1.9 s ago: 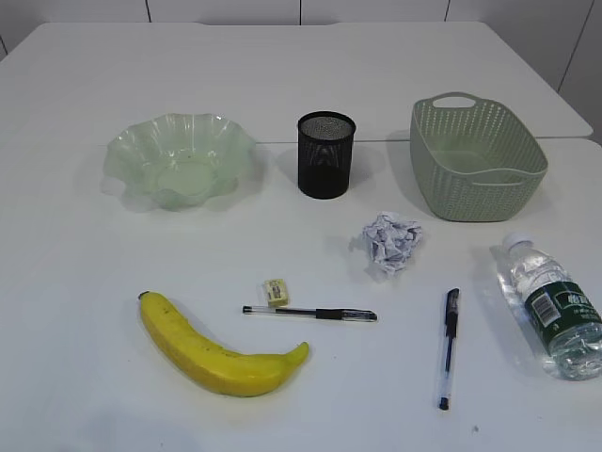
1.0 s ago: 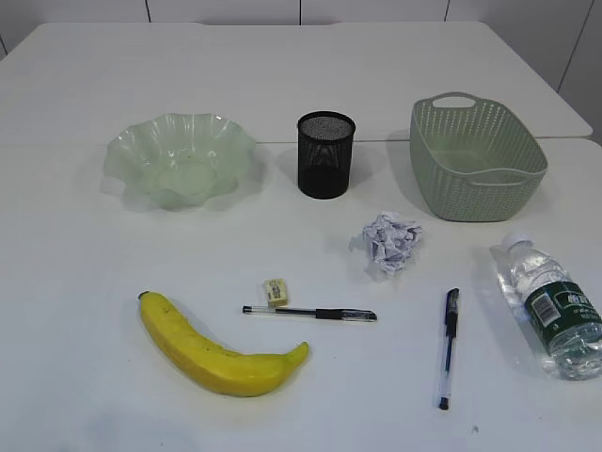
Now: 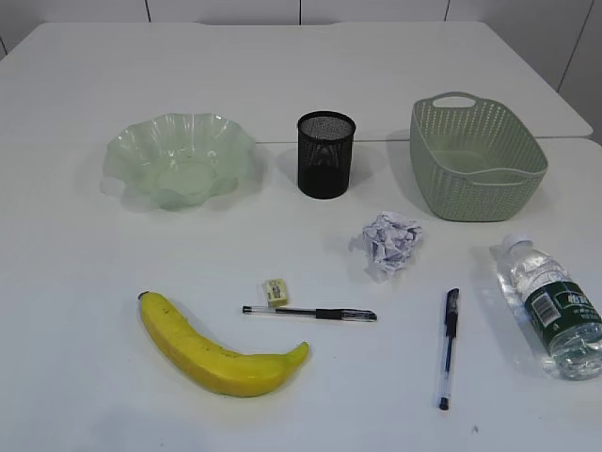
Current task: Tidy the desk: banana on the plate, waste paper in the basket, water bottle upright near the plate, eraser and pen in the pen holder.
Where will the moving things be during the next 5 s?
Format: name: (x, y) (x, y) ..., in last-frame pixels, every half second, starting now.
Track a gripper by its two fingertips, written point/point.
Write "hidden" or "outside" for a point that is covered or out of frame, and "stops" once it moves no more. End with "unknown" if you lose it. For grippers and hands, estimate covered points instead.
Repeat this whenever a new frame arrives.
robot's left gripper: outside outside outside outside (12, 105)/(36, 183) (77, 142)/(96, 215) (166, 202)/(177, 265) (205, 276)/(213, 335) (202, 303)/(208, 362) (210, 333)/(212, 393) (233, 332)/(236, 397)

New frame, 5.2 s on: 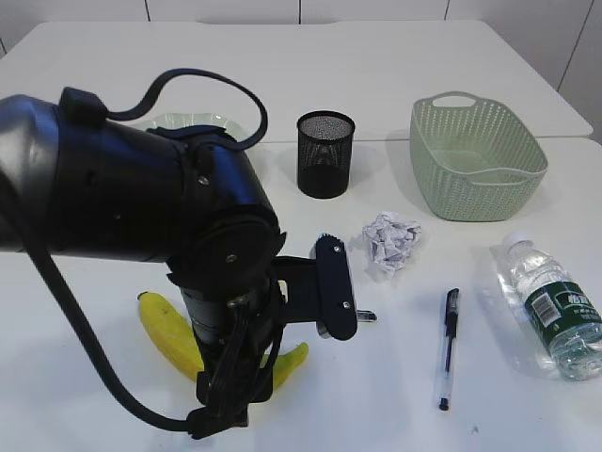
yellow banana: (218, 357) (218, 357) (218, 357) (218, 357) (218, 357) (210, 358) (198, 361) (196, 359) (193, 356) (205, 299) (190, 206)
robot's left gripper: (243, 322)/(246, 387) (233, 316)/(236, 379) (221, 312)/(227, 371) (223, 327)/(232, 387) (223, 342)/(230, 401) (228, 351)/(232, 386) (228, 355)/(232, 381) (232, 353)/(236, 379) (224, 352)/(227, 378) (241, 295)/(246, 319) (271, 178)/(280, 201)

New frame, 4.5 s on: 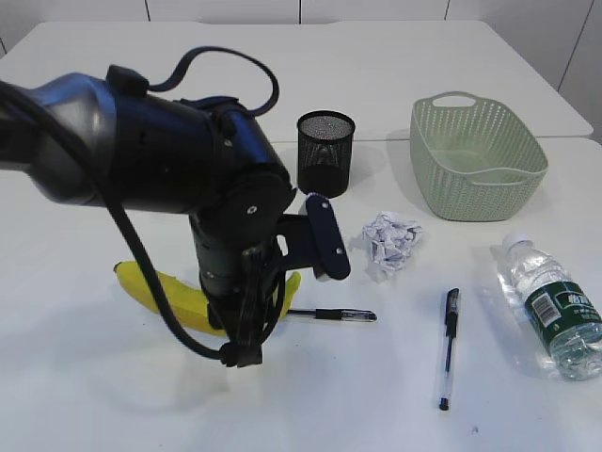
yellow banana: (206, 303) (191, 210) (175, 117) (163, 63) (155, 58) (145, 54) (143, 95) (154, 127) (156, 136) (154, 140) (153, 144)
pale green wavy plate: hidden hidden hidden (180, 159) (180, 159) (180, 159) (180, 159) (175, 161) (170, 163) (167, 164) (164, 166)
robot's left gripper: (239, 298)/(243, 323) (271, 184)/(280, 207) (245, 73)/(258, 97) (176, 32)/(195, 53) (177, 7)/(198, 21) outside/(172, 3) (139, 44)/(160, 43) (156, 73)/(176, 71) (164, 100)/(182, 99) (159, 94)/(178, 95) (159, 95)/(178, 96)

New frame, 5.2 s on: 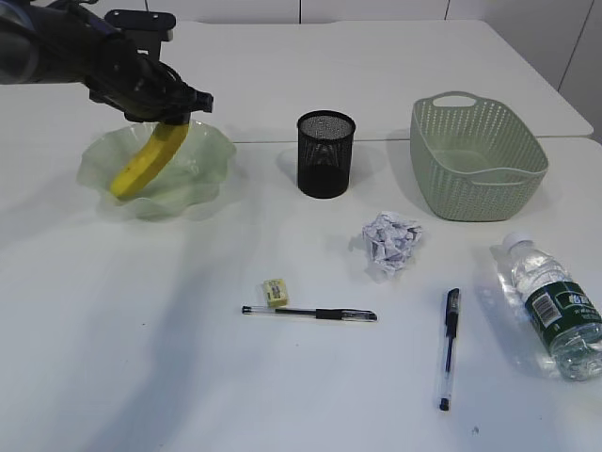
yellow banana: (153, 155) (157, 158) (160, 159) (164, 157) (166, 167) stops
robot's left gripper: (160, 109)/(179, 111) (164, 112)/(183, 114) (167, 117)/(188, 118) (171, 112)/(192, 114) (176, 124)/(197, 125) (176, 119)/(200, 121) (177, 115)/(203, 116) (110, 24)/(139, 25) outside outside outside
robot's right gripper: outside outside outside outside outside outside outside outside outside outside (506, 209)/(557, 218)

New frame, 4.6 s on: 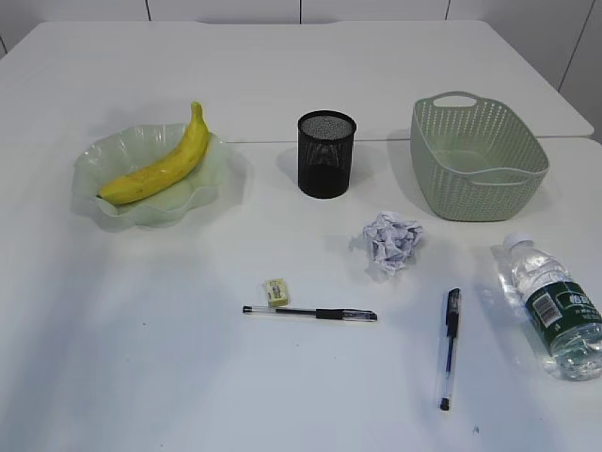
robot's right gripper: outside (495, 208)/(546, 218) (434, 208)/(476, 213) (371, 198)/(407, 194) (366, 213)/(398, 201) (373, 216)/(402, 201) (371, 231)/(400, 214) (371, 242)/(399, 226) (375, 239)/(395, 228) (366, 233)/(393, 218) (362, 228)/(390, 210)

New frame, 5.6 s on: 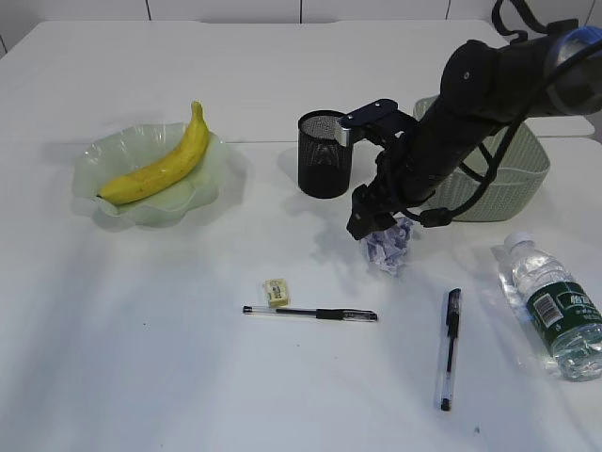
crumpled paper ball: (388, 243) (387, 246) (392, 248) (396, 243) (397, 181) (398, 107) (463, 82) (472, 98) (477, 115) (481, 124) (480, 129)
robot's right gripper: (355, 232)/(380, 213) (363, 233)/(380, 219) (379, 237)/(384, 232) (384, 235)/(384, 234) (370, 168)/(370, 167) (384, 80)/(385, 79) (456, 60)/(457, 60) (472, 64)/(474, 63) (470, 95)/(471, 94) (470, 112)/(471, 111) (470, 111)/(473, 110)

